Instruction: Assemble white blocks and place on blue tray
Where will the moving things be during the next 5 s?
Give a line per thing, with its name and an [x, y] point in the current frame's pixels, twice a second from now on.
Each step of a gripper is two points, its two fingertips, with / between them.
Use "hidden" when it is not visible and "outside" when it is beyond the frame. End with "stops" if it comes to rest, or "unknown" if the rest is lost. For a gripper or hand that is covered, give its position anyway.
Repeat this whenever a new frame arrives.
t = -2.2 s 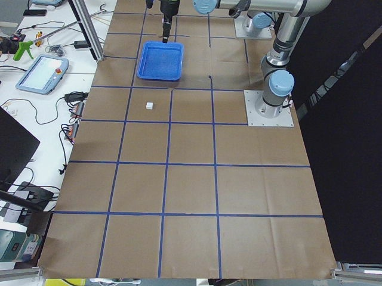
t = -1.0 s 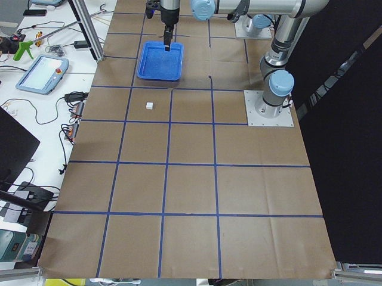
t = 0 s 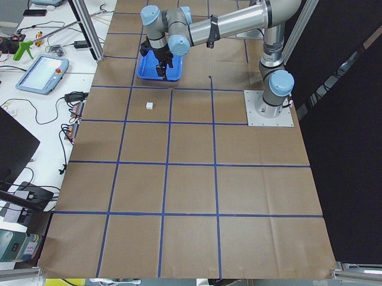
white block: [149, 105] [149, 105] [149, 105] [149, 105] [149, 105] [149, 105] [149, 105] [149, 105] [152, 91] [154, 76] [157, 69]
robot's left gripper: [166, 80]/[171, 68] [159, 90]/[168, 80] [149, 99]/[163, 94] [144, 103]/[158, 102] [142, 102]/[156, 103] [143, 105]/[157, 105] [143, 107]/[156, 107] [145, 107]/[154, 107] [146, 104]/[152, 104] [149, 81]/[155, 82] [158, 68]/[164, 68]
robot's right gripper: outside outside outside outside outside outside [169, 10]/[157, 8] [169, 18]/[158, 17] [171, 22]/[160, 21] [171, 22]/[161, 22] [168, 23]/[163, 23]

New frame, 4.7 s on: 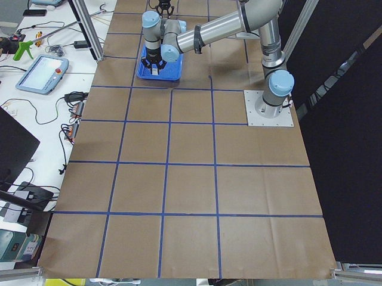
white block: [155, 71] [158, 68] [162, 64] [164, 62] stops
robot's left gripper: [153, 74]/[158, 74] [159, 68]/[165, 68] [162, 67]/[167, 67] [162, 63]/[167, 63] [163, 64]/[168, 64] [158, 62]/[169, 62] [154, 58]/[168, 58] [154, 51]/[169, 48] [163, 45]/[175, 37] [171, 40]/[177, 30] [177, 42]/[178, 31]
robot's right gripper: [168, 23]/[163, 23] [167, 22]/[163, 21] [165, 13]/[160, 13] [166, 15]/[161, 14] [168, 17]/[163, 17] [168, 22]/[163, 21] [167, 27]/[162, 26] [166, 35]/[161, 34] [165, 46]/[160, 45] [167, 54]/[162, 53] [167, 56]/[162, 55]

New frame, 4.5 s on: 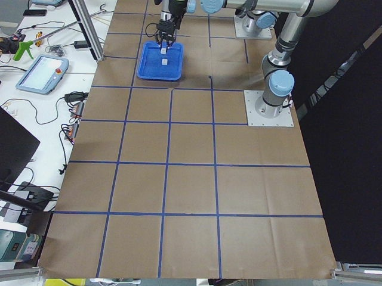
white block: [164, 51] [164, 53] [165, 55] stops
robot's left gripper: [171, 40]/[177, 30] [177, 42]/[178, 31] [180, 43]/[179, 32] [180, 47]/[178, 35] stops
robot's right gripper: [167, 54]/[162, 53] [167, 56]/[162, 55] [168, 59]/[163, 58] [168, 60]/[163, 59] [169, 60]/[164, 59] [169, 60]/[164, 60] [169, 61]/[164, 60] [171, 61]/[162, 59] [172, 58]/[160, 56] [176, 47]/[163, 45] [181, 24]/[168, 22]

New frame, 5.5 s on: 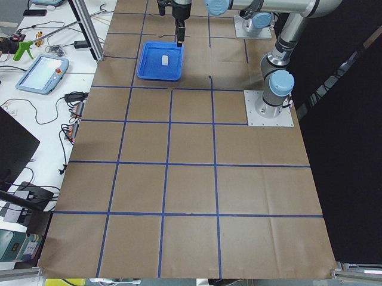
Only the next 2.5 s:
robot's right gripper: [182, 7]/[173, 0] outside outside outside stops

